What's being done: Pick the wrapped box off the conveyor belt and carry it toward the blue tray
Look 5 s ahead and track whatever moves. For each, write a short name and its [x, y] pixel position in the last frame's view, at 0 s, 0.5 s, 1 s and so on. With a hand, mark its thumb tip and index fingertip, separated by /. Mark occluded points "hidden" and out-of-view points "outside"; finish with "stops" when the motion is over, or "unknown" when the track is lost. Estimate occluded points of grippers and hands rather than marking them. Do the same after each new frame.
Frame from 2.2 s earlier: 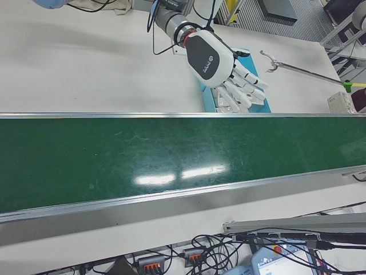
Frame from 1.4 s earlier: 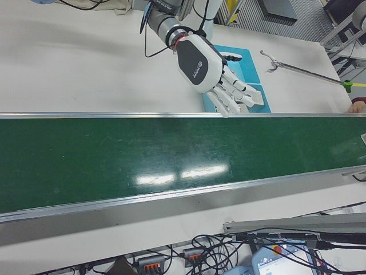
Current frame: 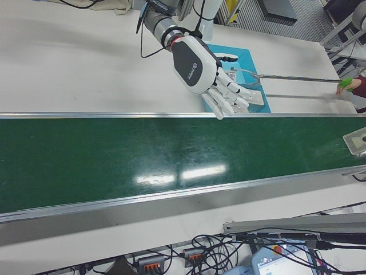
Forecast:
large plastic-wrapped white box: [360, 140] [355, 139] [351, 139] [347, 138] [341, 138] [335, 139] [326, 139] [317, 140] [307, 140] [297, 140] [287, 141]
small wrapped white box: [227, 78] [279, 69] [317, 69] [331, 87] [339, 97] [342, 103] [349, 106] stops
metal reacher tool with green handle: [295, 78] [324, 69] [342, 68] [342, 80] [337, 84] [328, 82] [327, 82] [323, 86] [324, 85] [328, 82] [323, 80]
white five-fingered robot hand: [238, 58]/[252, 95] [236, 58]/[249, 96] [236, 56]/[250, 92] [240, 51]/[255, 80] [237, 49]/[252, 74] [229, 47]/[244, 73] [224, 53]/[238, 87] [207, 100]/[209, 149] [207, 111]/[209, 164] [216, 104]/[223, 156] [216, 104]/[224, 156]
human hand: [341, 87]/[337, 93] [353, 77]/[351, 85] [361, 72]/[360, 79] outside outside [345, 92]/[342, 96] outside outside outside outside outside

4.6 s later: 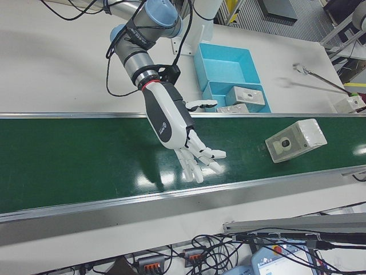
large plastic-wrapped white box: [296, 140] [285, 141] [274, 142] [263, 142] [251, 143] [240, 143] [228, 143] [216, 143] [207, 141] [227, 113] [245, 87]
metal reacher tool with green handle: [328, 82] [322, 80] [316, 77] [311, 76] stops
white five-fingered robot hand: [217, 103]/[225, 155] [216, 104]/[224, 156] [216, 105]/[223, 157] [215, 105]/[221, 158] [215, 106]/[222, 158] [212, 111]/[218, 163] [210, 116]/[216, 167] [209, 116]/[219, 163] [209, 114]/[223, 157] [227, 90]/[242, 131] [244, 67]/[261, 106]

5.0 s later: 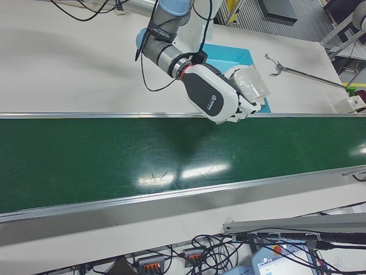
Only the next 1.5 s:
large plastic-wrapped white box: [245, 87] [254, 77] [258, 72] [243, 91]
white five-fingered robot hand: [243, 67]/[260, 107] [252, 58]/[270, 94] [260, 50]/[279, 83] [259, 49]/[289, 82]

